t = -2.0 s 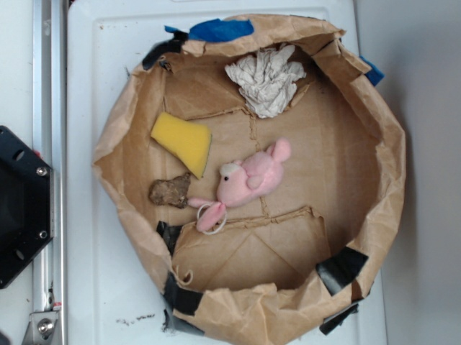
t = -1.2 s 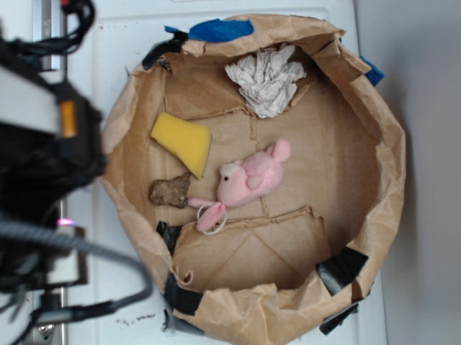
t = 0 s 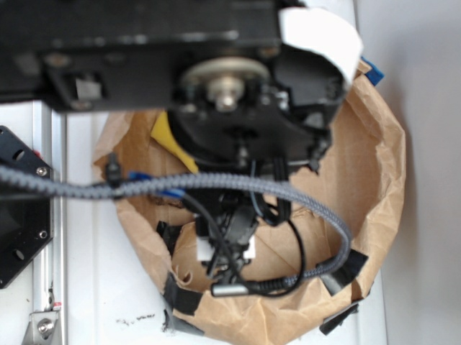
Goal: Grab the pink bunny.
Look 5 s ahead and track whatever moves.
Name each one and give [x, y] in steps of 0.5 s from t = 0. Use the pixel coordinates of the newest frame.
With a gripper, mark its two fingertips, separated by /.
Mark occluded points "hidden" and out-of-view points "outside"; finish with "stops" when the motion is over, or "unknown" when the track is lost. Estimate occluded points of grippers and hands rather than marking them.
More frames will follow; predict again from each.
pink plush bunny: hidden hidden hidden hidden [246, 183] [246, 183] [246, 183] [248, 184] [258, 193] [256, 194] [254, 193]
robot's right gripper: [226, 137]/[233, 231] [228, 136]/[235, 231] [251, 189]/[264, 266] [225, 198]/[240, 269] [208, 154]/[224, 225] [246, 146]/[266, 215] [257, 159]/[286, 223] [264, 171]/[292, 232] [274, 177]/[300, 237] [255, 179]/[280, 242] [241, 170]/[265, 232]

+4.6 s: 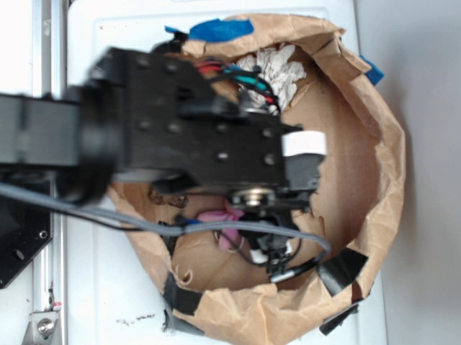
pink plush bunny: [254, 193] [254, 192] [254, 192] [252, 194] [251, 195] [252, 201] [239, 204] hidden hidden [231, 192] [244, 183]
robot's right gripper: [249, 176]/[274, 240] [245, 169]/[268, 230] [247, 168]/[271, 227] [250, 175]/[270, 221] [250, 178]/[264, 222] [259, 167]/[270, 218] [258, 152]/[262, 215] [241, 150]/[244, 217] [243, 155]/[247, 221] [245, 149]/[251, 215] [254, 149]/[259, 213]

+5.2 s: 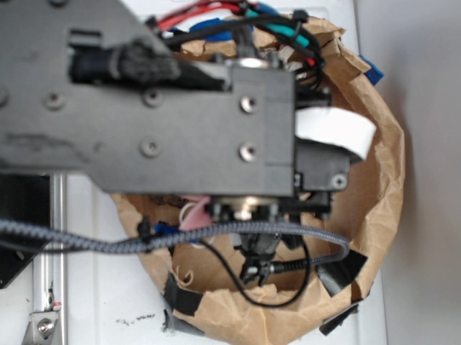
robot's right gripper: [255, 150]/[260, 214] [258, 152]/[263, 215] [257, 154]/[262, 218] [260, 154]/[264, 217] [259, 154]/[264, 218] [254, 159]/[257, 223] [252, 160]/[256, 224] [252, 158]/[256, 222] [253, 160]/[256, 224] stops

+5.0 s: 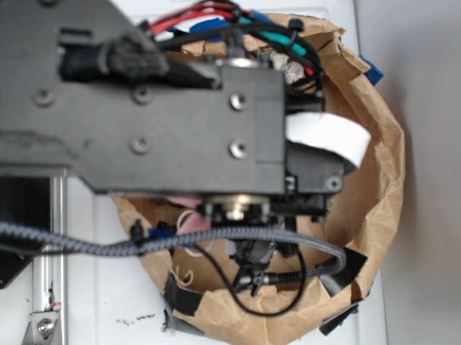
pink plush bunny: [244, 181] [244, 181] [245, 181] [245, 181] [243, 181] [243, 182] [240, 182] [236, 195] [233, 201] [233, 188] [233, 185]

